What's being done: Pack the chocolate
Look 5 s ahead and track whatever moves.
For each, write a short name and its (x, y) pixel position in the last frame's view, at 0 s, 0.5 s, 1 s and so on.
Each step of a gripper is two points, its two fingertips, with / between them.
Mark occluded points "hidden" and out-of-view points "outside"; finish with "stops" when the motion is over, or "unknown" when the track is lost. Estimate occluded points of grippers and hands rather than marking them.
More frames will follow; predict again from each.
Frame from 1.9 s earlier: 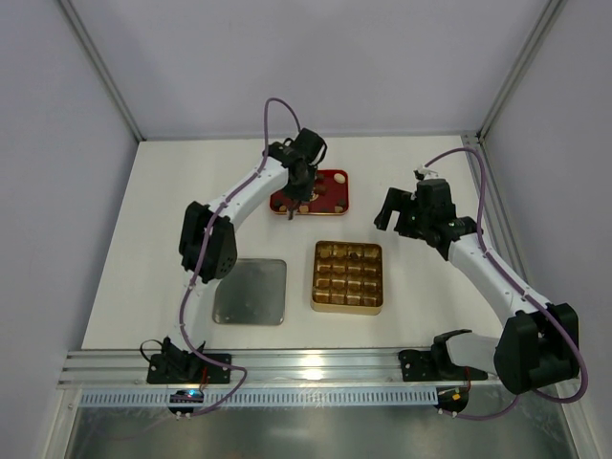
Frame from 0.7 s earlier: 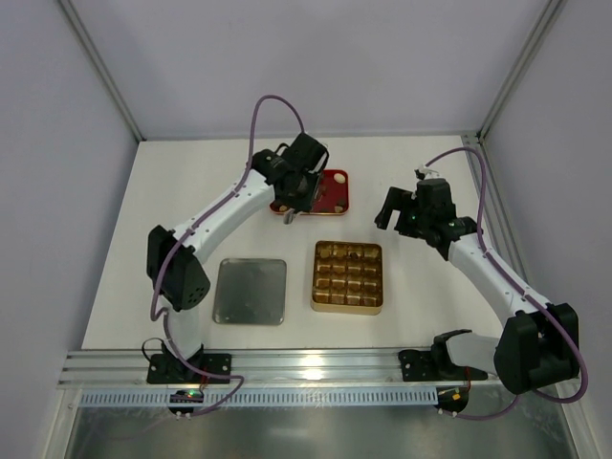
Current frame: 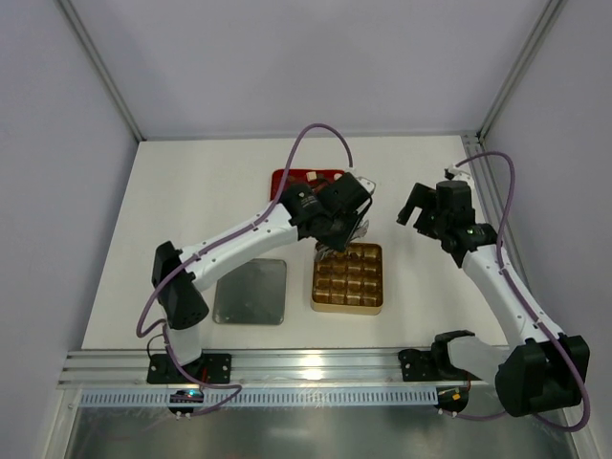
metal tongs: (342, 240) (352, 255) (354, 258) (351, 242) (325, 191) (320, 188) (318, 191) (317, 194) (316, 191) (315, 188) (314, 185)
robot's left gripper: (336, 242)/(344, 246) (347, 257)/(356, 262) (347, 259)/(357, 266) (348, 237)/(360, 244) (318, 192)/(331, 197) (310, 192)/(323, 197) (305, 194)/(318, 199) (307, 198)/(319, 203) (308, 199)/(318, 203) (308, 191)/(318, 195) (305, 188)/(318, 193)

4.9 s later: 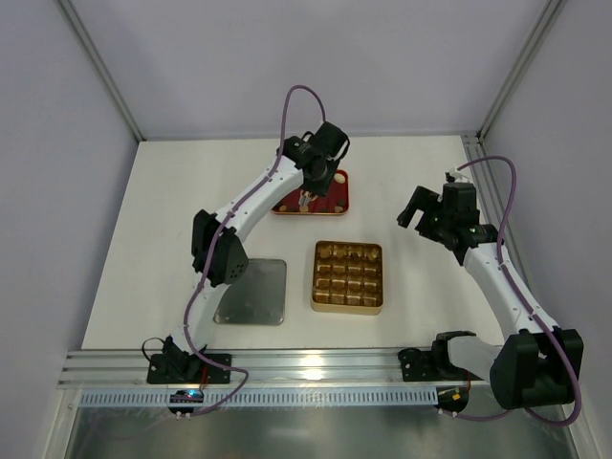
metal tongs: (315, 186) (312, 185) (312, 187) (313, 188) (313, 188) (311, 188) (306, 192) (305, 205) (302, 241) (300, 263) (299, 272)
caramel chocolate piece: hidden hidden hidden hidden hidden hidden hidden hidden (326, 228) (325, 245) (325, 252)
robot's left gripper: (307, 189)/(319, 194) (303, 189)/(316, 194) (305, 189)/(317, 194) (306, 192)/(318, 196) (307, 193)/(317, 196) (305, 193)/(314, 197) (300, 198)/(309, 201) (298, 210)/(307, 213) (294, 243)/(304, 247) (291, 264)/(301, 268) (291, 273)/(302, 278)
robot's right gripper: (400, 218)/(430, 231) (399, 218)/(429, 231) (399, 218)/(429, 231) (399, 219)/(429, 231) (399, 219)/(428, 232) (398, 219)/(428, 232) (398, 220)/(427, 233) (396, 221)/(425, 233) (386, 221)/(415, 233) stops

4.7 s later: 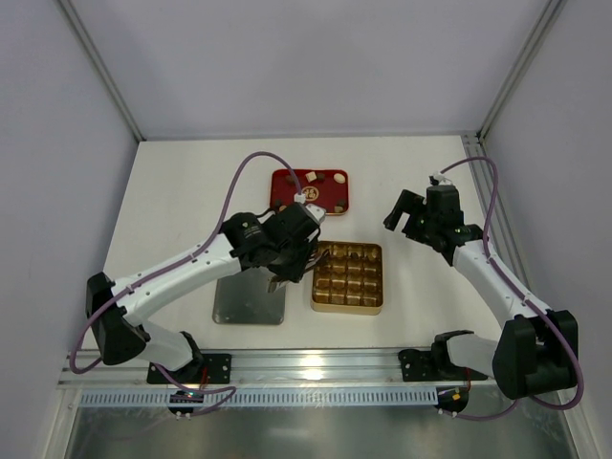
metal tongs: (299, 271) (299, 273) (300, 270) (293, 191) (298, 179) (301, 182) (302, 187) (302, 191) stops
robot's left gripper: (291, 271)/(301, 275) (291, 272)/(302, 278) (289, 268)/(303, 275) (283, 189)/(299, 192) (291, 181)/(305, 183) (297, 186)/(308, 188) (299, 189)/(309, 191) (299, 193)/(307, 195) (301, 195)/(309, 197) stops

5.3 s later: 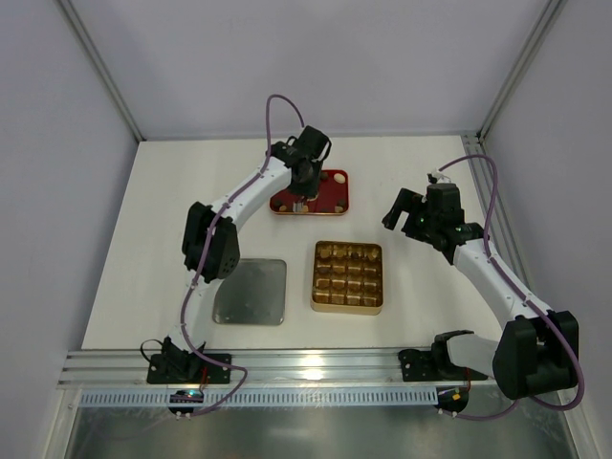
metal tongs: (304, 190) (300, 184) (300, 211) (304, 252) (311, 271) (316, 275) (317, 268) (294, 198) (281, 190) (284, 184) (286, 192)
white chocolate cube: hidden hidden (325, 212) (330, 237) (338, 259) (339, 267) stops
robot's left gripper: (303, 196)/(311, 197) (300, 192)/(307, 194) (291, 204)/(298, 205) (301, 256)/(308, 259) (307, 277)/(314, 280) (310, 276)/(319, 281) (309, 268)/(320, 274) (285, 197)/(298, 199) (272, 199)/(286, 202) (276, 191)/(289, 193) (278, 195)/(290, 197)

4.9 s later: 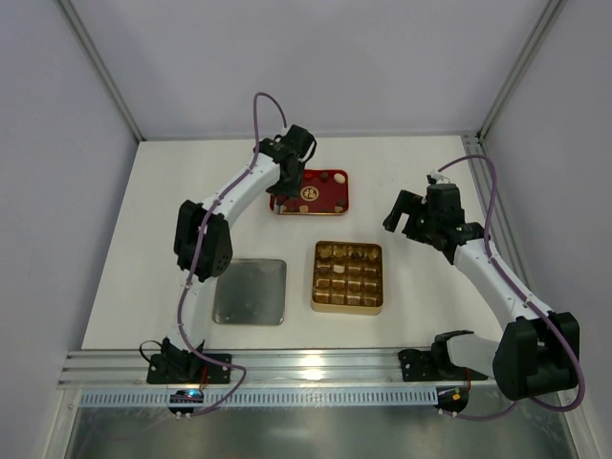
metal tongs: (286, 191) (286, 194) (286, 195) (286, 193) (284, 189) (292, 190) (308, 208) (324, 239) (335, 262) (338, 268) (338, 270)
brown chocolate piece: hidden hidden hidden hidden hidden hidden (336, 204) (348, 225) (360, 248) hidden hidden
robot's left gripper: (277, 195)/(289, 198) (279, 193)/(291, 196) (281, 196)/(290, 198) (282, 197)/(291, 198) (279, 197)/(288, 200) (285, 198)/(294, 201) (300, 207)/(309, 211) (320, 241)/(329, 245) (329, 264)/(339, 270) (330, 267)/(340, 273) (330, 269)/(341, 275)

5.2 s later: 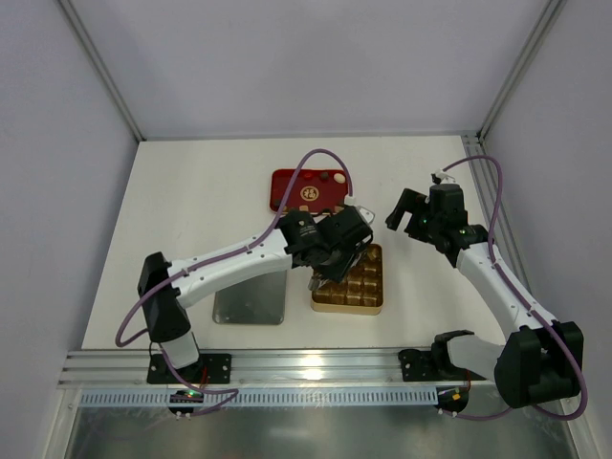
metal tongs: (338, 271) (339, 272) (332, 256) (264, 188) (221, 177) (212, 187) (206, 190) stops
square silver tin lid: (250, 292) (250, 292) (250, 292) (250, 292) (250, 292) (250, 292) (250, 292) (250, 292) (250, 292) (256, 277) (260, 264)
robot's left gripper: (331, 270)/(341, 276) (331, 271)/(342, 278) (330, 269)/(342, 277) (247, 186)/(260, 184) (213, 193)/(223, 190) (200, 202)/(222, 195) (195, 196)/(223, 188) (194, 232)/(214, 222) (215, 271)/(225, 267) (224, 259)/(225, 259) (221, 248)/(221, 248)
robot's right gripper: (388, 220)/(418, 231) (388, 220)/(418, 231) (388, 220)/(418, 231) (388, 222)/(418, 232) (388, 218)/(419, 228) (389, 219)/(420, 229) (389, 220)/(420, 229) (362, 228)/(393, 231) (314, 234)/(344, 231) (298, 231)/(327, 227) (285, 228)/(313, 222)

